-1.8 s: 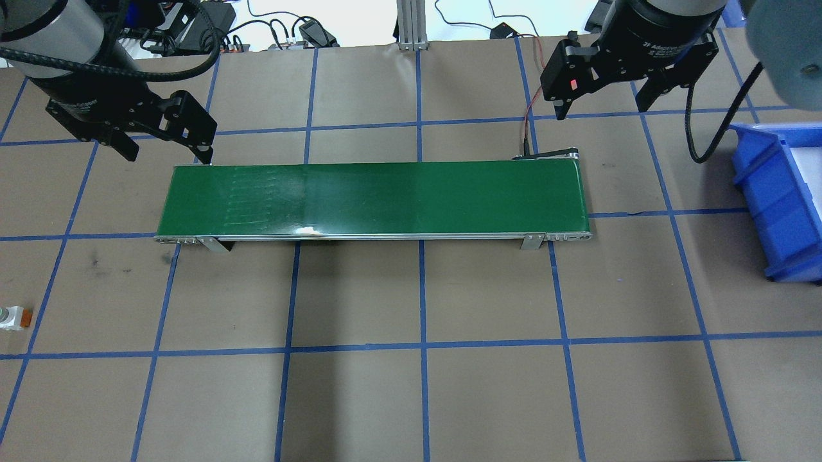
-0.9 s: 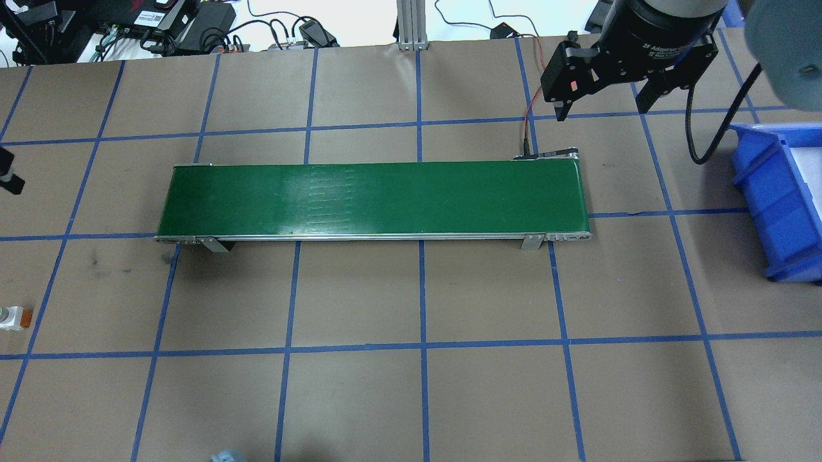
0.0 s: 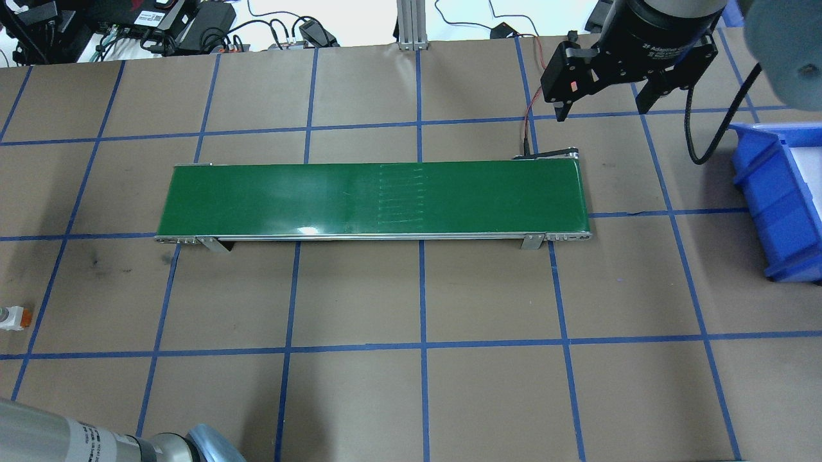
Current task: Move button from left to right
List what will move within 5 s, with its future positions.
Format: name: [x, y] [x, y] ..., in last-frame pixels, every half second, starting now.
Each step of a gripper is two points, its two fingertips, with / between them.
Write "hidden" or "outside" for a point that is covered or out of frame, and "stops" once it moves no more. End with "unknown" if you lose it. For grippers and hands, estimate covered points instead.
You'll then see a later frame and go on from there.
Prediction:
green push button with white and orange body: [13, 318] [13, 318] [13, 318] [13, 318] [10, 318] [1, 310] [15, 268] [82, 207] [147, 186] [167, 190] [174, 194]
left gripper: outside [0, 283]/[22, 281] [0, 302]/[26, 302] [0, 317]/[28, 317] [0, 319]/[21, 319] outside [9, 252]/[31, 254] [70, 207]/[92, 210] [135, 185]/[157, 189] [155, 189]/[176, 193] [161, 194]/[183, 197]

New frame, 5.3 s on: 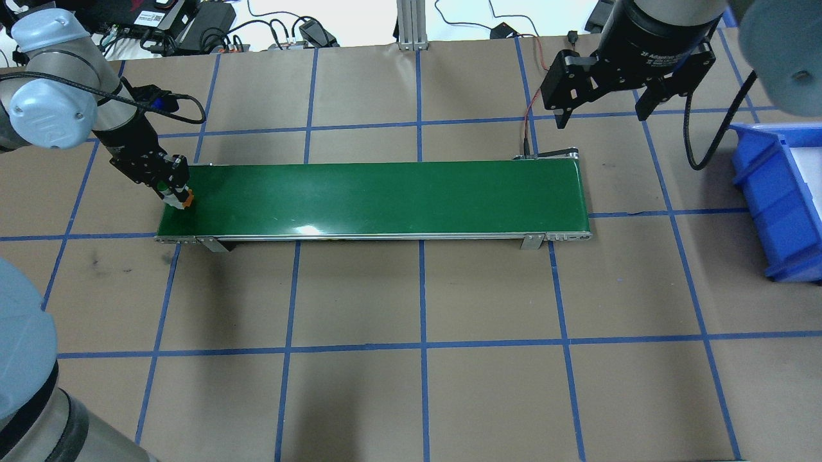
green push button with white and orange body: [179, 196] [221, 194] [251, 194] [307, 193] [340, 193] [379, 192] [435, 191] [486, 190] [494, 190] [502, 181] [570, 134]
left gripper: [164, 196]/[186, 199] [149, 173]/[197, 176] [139, 164]/[194, 167] [120, 156]/[181, 158] [113, 157]/[175, 159] [102, 157]/[166, 160] [87, 158]/[151, 160] [89, 156]/[154, 158] [108, 153]/[173, 145] [97, 156]/[166, 141] [95, 157]/[164, 141]
right gripper: [560, 127]/[641, 119] [560, 128]/[641, 121] [557, 124]/[637, 118] [542, 114]/[617, 108] [523, 108]/[590, 104] [498, 127]/[559, 130] [465, 158]/[517, 172] [459, 173]/[508, 188] [470, 184]/[509, 189] [488, 179]/[516, 178] [555, 130]/[587, 125]

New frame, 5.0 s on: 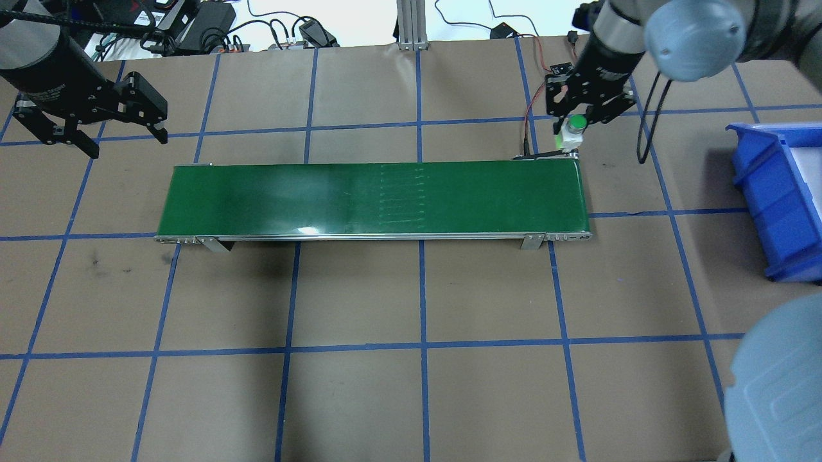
green push button with white and orange body: [572, 132] [715, 125] [819, 142] hidden hidden hidden hidden hidden hidden hidden hidden
right gripper: [557, 128]/[590, 123] [698, 121]/[729, 115] [810, 142]/[821, 138] [819, 168]/[821, 166] [817, 187]/[821, 184] [814, 196]/[821, 194] [813, 199]/[821, 196] [812, 199]/[821, 196] outside [660, 138]/[732, 135] [538, 140]/[612, 137]

